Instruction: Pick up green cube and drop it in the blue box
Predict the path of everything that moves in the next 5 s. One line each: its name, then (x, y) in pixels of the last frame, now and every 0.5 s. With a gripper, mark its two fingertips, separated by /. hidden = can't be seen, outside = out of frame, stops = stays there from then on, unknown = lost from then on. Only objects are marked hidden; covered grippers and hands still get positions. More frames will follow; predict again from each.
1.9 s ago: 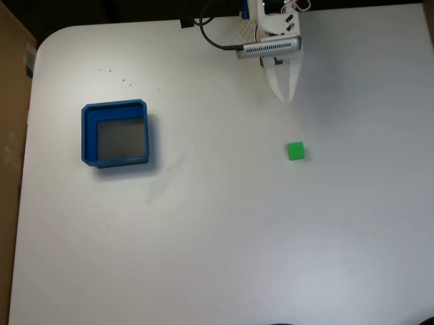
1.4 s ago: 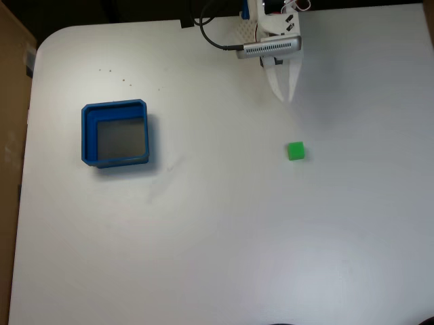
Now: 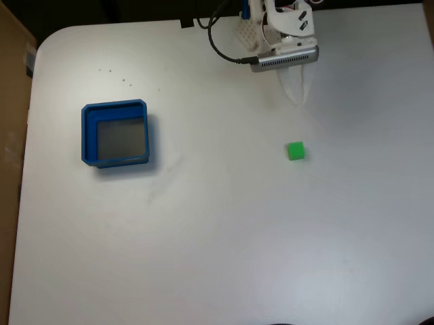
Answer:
white robot gripper: (297, 104)/(303, 105) (298, 103)/(305, 104) (300, 101)/(306, 102) (295, 105)/(311, 103) (285, 120)/(314, 116) (283, 135)/(314, 129) (283, 143)/(313, 137) (283, 149)/(311, 143) (283, 153)/(311, 146) (281, 153)/(308, 147) (280, 153)/(307, 148)

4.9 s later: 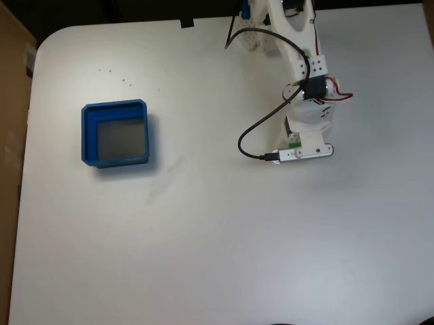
green cube: (296, 151) (297, 151) (299, 150) (300, 149) (300, 138) (269, 112) (229, 105) (189, 84) (160, 98) (131, 111) (115, 120)
white robot gripper: (279, 153)/(307, 148) (286, 152)/(307, 148) (291, 151)/(308, 148) (292, 149)/(308, 147) (292, 139)/(309, 136) (261, 110)/(278, 112) (222, 102)/(237, 108) (182, 79)/(195, 90) (154, 93)/(166, 104) (125, 105)/(137, 117) (109, 114)/(119, 126)

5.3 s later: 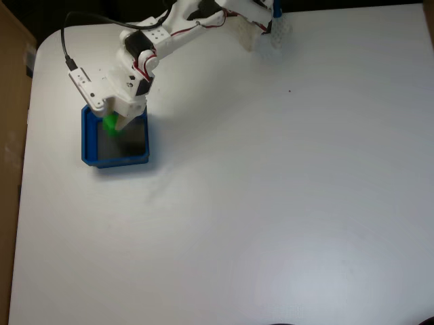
green cube: (113, 125) (104, 133) (106, 140) (111, 152) stops
white robot gripper: (107, 118)/(117, 130) (98, 127)/(108, 139) (95, 122)/(108, 139) (92, 115)/(107, 139) (95, 103)/(111, 127) (125, 80)/(140, 101) (155, 61)/(168, 78) (183, 61)/(189, 68) (200, 75)/(206, 80) (217, 89)/(224, 92) (241, 101)/(247, 103)

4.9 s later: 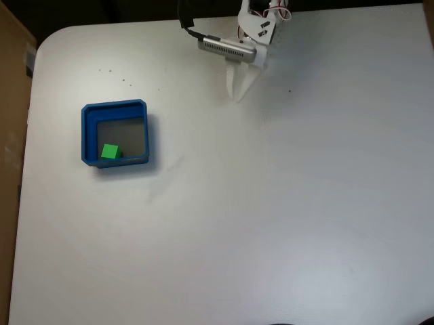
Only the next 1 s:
white robot gripper: (231, 100)/(238, 102) (278, 104)/(285, 105) (278, 104)/(285, 106)

